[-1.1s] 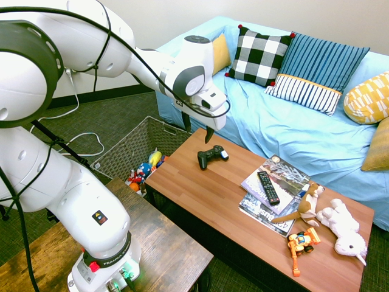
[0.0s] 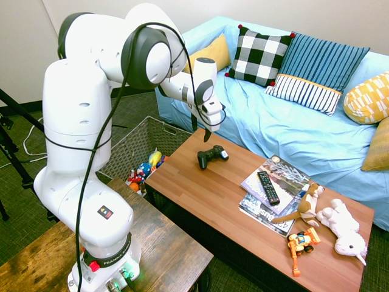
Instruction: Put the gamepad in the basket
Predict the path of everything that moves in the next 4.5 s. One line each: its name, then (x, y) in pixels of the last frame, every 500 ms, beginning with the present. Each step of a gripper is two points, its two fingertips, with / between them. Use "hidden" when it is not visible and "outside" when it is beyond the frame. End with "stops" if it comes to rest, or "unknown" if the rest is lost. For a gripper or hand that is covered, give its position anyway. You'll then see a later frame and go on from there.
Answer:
black gamepad: (213, 156) (213, 156) (212, 156) (207, 146) (198, 131) (179, 120) (155, 120) (147, 134) (147, 142) (147, 148)
gripper: (206, 141)/(196, 131) (211, 151)/(203, 141) (213, 157)/(205, 148) (212, 157)/(206, 149) (211, 145)/(206, 139) (179, 115)/(172, 111) (159, 118)/(152, 116) (149, 134)/(143, 130) (149, 142)/(144, 138) (150, 146)/(144, 142)

